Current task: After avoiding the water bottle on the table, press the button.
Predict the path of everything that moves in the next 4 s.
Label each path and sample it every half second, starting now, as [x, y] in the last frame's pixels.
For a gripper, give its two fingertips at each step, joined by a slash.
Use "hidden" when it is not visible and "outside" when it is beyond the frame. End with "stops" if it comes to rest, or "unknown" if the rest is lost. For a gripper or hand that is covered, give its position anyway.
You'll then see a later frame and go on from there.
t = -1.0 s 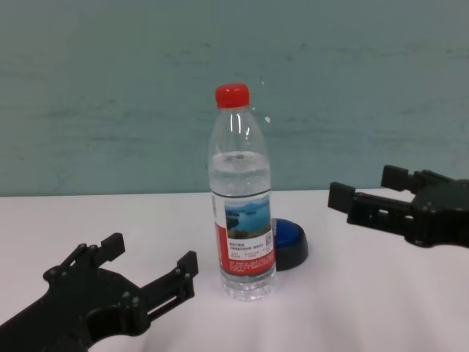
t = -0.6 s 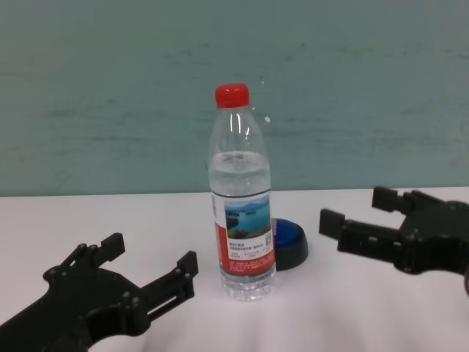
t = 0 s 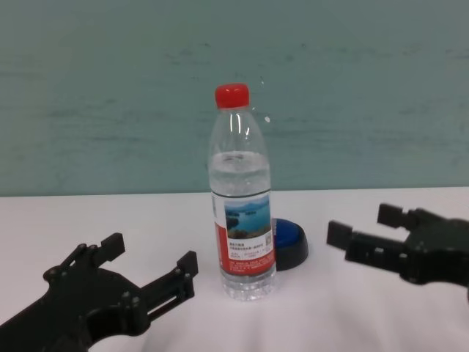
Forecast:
robot's right gripper: [332, 235]/[380, 219] [341, 231]/[389, 214] [345, 236]/[397, 218] [356, 233]/[409, 216] [358, 245]/[411, 226] [357, 257]/[410, 237] [361, 244]/[414, 226] [362, 237]/[415, 220] [362, 237]/[415, 220]

